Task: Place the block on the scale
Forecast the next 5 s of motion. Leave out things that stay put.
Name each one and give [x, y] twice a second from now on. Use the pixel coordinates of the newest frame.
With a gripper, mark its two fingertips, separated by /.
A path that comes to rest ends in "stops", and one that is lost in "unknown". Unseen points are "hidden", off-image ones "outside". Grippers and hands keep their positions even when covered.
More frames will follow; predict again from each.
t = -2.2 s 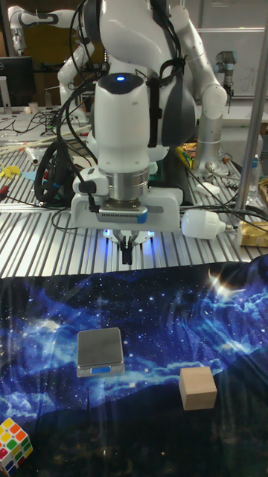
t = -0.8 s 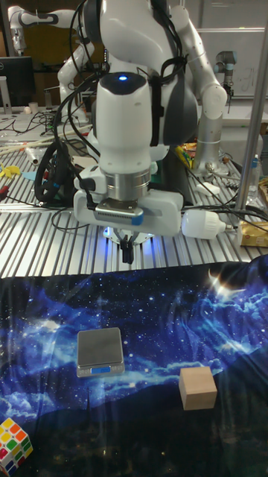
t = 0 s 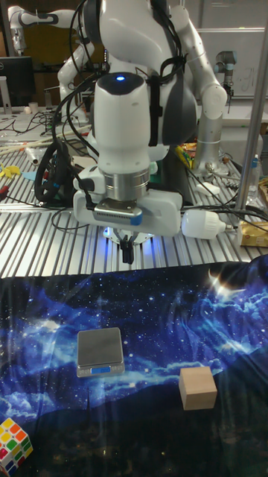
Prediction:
robot gripper: [125, 262]/[131, 263] [125, 262]/[131, 263] [125, 262]/[131, 263] [125, 262]/[131, 263] [125, 262]/[131, 263] [126, 262]/[131, 263] [126, 262]/[131, 263] [140, 270]/[146, 271] [154, 277]/[160, 279] [168, 285]/[174, 286] [172, 292]/[177, 293]

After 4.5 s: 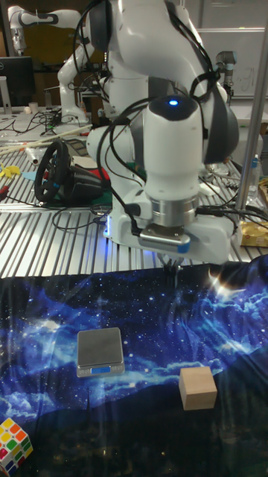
robot gripper: [168, 285]/[174, 286] [172, 292]/[177, 293] [175, 298]/[180, 299] [178, 305]/[183, 306] [178, 304]/[184, 305] [183, 311]/[189, 312] [192, 324]/[197, 324] [200, 337]/[206, 337] [202, 348]/[208, 349] [201, 360]/[207, 360] [199, 370]/[205, 371]

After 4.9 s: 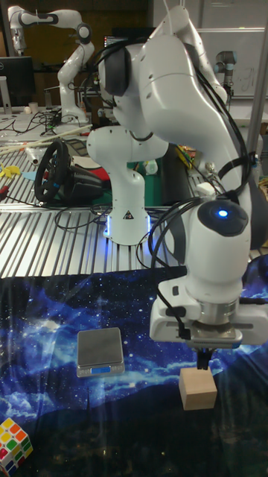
robot gripper: [199, 369]/[205, 369] [198, 375]/[204, 375] [196, 380]/[202, 380] [196, 381]/[202, 381] [194, 381]/[203, 381] [185, 381]/[213, 382] [175, 381]/[223, 382] [176, 384]/[223, 384] [178, 386]/[222, 386] [180, 387]/[221, 387] [183, 389]/[219, 388]

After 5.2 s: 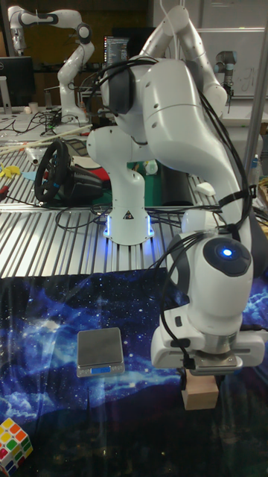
wooden block: [200, 388] [200, 384] [199, 381] [194, 375] [185, 368] [176, 361] [171, 360] [167, 359] [167, 356] [166, 354] [156, 348]
robot gripper: [183, 389]/[218, 388] [183, 385]/[218, 384] [182, 381]/[217, 380] [176, 375]/[212, 375] [167, 368]/[203, 369] [158, 360]/[194, 363] [153, 358]/[189, 362] [150, 357]/[185, 362] [149, 354]/[184, 359] [148, 351]/[184, 356] [138, 347]/[173, 351]

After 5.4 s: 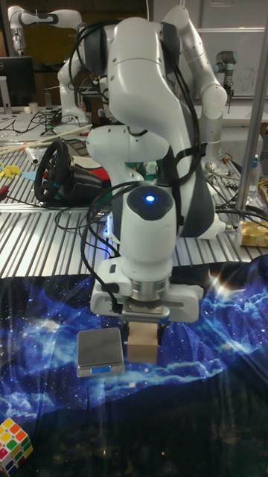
wooden block: [143, 342] [130, 340] [114, 337] [104, 334] [102, 333] [102, 334] [101, 336] [100, 337] [100, 338] [100, 339] [99, 340]
robot gripper: [125, 342]/[160, 344] [113, 340]/[146, 341] [97, 337]/[130, 337] [87, 335]/[119, 333] [86, 334]/[118, 332] [85, 336]/[117, 334] [84, 337]/[116, 335] [84, 338]/[116, 336] [83, 338]/[117, 336] [81, 338]/[119, 336] [79, 338]/[121, 337]

